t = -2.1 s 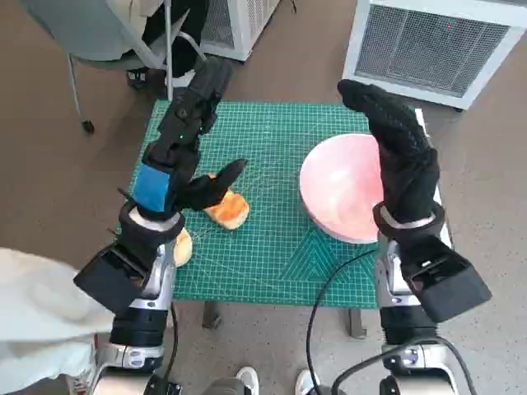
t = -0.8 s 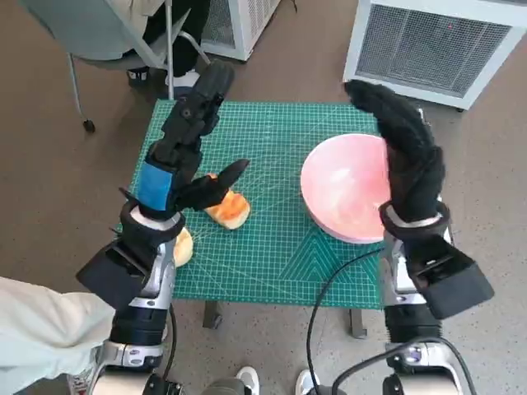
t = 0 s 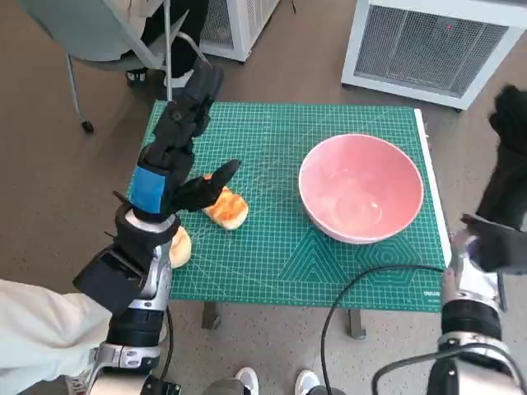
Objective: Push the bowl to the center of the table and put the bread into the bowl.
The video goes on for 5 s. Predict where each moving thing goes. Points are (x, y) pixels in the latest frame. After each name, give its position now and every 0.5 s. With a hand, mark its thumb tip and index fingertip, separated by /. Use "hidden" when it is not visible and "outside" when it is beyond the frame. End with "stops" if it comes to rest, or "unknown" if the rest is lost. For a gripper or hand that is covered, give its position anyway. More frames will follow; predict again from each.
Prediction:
pink bowl: (361, 188) (361, 188) (361, 188) (334, 189) (312, 189) (297, 187) (291, 186) stops
hand on the left: (239, 161)/(218, 69) (236, 160)/(215, 70) (235, 161)/(214, 70) (231, 165)/(208, 75) (223, 169)/(200, 81) (210, 171)/(189, 86) (185, 169)/(179, 96) (180, 183)/(193, 123) (191, 205)/(215, 156) (194, 214)/(224, 169) (199, 215)/(227, 173)
hand on the right: (525, 123)/(507, 89) (525, 160)/(497, 138) (480, 163)/(447, 152) (456, 158)/(420, 145) (437, 146)/(399, 133) (425, 125)/(388, 115) (436, 93)/(380, 61) (436, 117)/(354, 57) (431, 152)/(338, 80) (434, 162)/(338, 87) (434, 165)/(338, 90)

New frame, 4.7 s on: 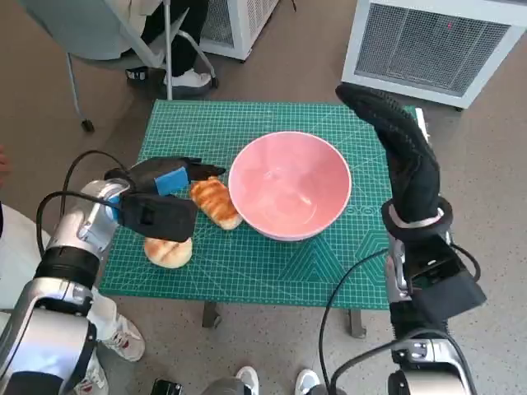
oblong striped bread: (217, 202) (217, 202) (218, 203) (220, 206) (206, 201) (185, 154) (203, 115) (260, 137) (277, 178) (279, 200) (288, 202)
hand on the left: (194, 214)/(225, 170) (202, 216)/(229, 174) (206, 216)/(233, 179) (206, 216)/(235, 182) (191, 206)/(217, 178) (167, 164)/(194, 130) (183, 130)/(214, 87) (241, 148)/(275, 108) (256, 174)/(296, 138) (245, 182)/(289, 136) (228, 186)/(268, 119)
hand on the right: (434, 165)/(338, 89) (434, 165)/(338, 90) (433, 165)/(338, 93) (432, 166)/(337, 95) (431, 167)/(338, 98) (431, 168)/(339, 99) (432, 169)/(341, 99) (434, 170)/(342, 99) (437, 170)/(345, 100) stops

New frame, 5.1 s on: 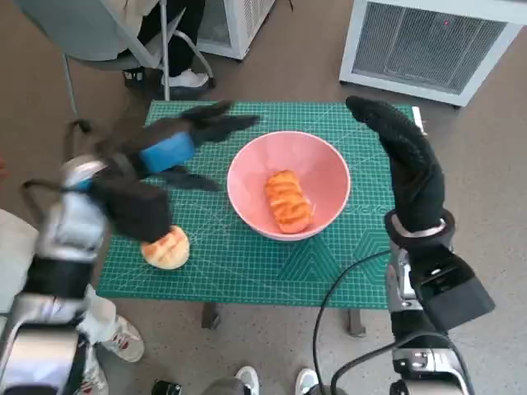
round bread bun: (169, 245) (169, 245) (169, 245) (169, 245) (171, 245) (171, 245) (174, 234) (205, 197) (236, 159) (248, 167) (260, 176)
hand on the left: (220, 188)/(259, 118) (170, 223)/(201, 158) (159, 244)/(191, 183) (165, 258)/(196, 202) (172, 262)/(202, 210) (170, 262)/(200, 221) (173, 250)/(198, 220) (203, 214)/(231, 182) (233, 179)/(263, 144) (250, 176)/(281, 130) (267, 174)/(298, 116)

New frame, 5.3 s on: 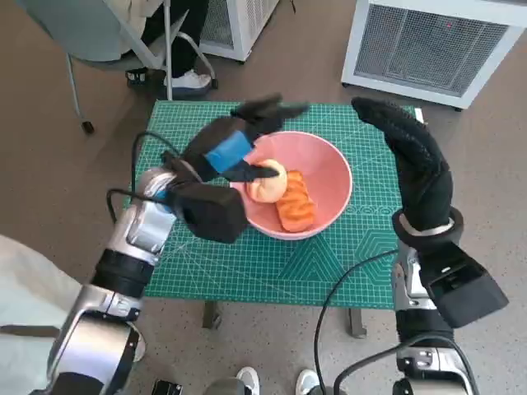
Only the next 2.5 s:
hand on the left: (278, 172)/(308, 107) (273, 162)/(284, 91) (268, 151)/(259, 75) (260, 147)/(245, 68) (252, 146)/(239, 67) (250, 145)/(239, 65)
hand on the right: (447, 171)/(354, 102) (451, 157)/(357, 87) (455, 142)/(360, 72) (456, 131)/(358, 61) (454, 123)/(353, 54) (457, 123)/(354, 52)

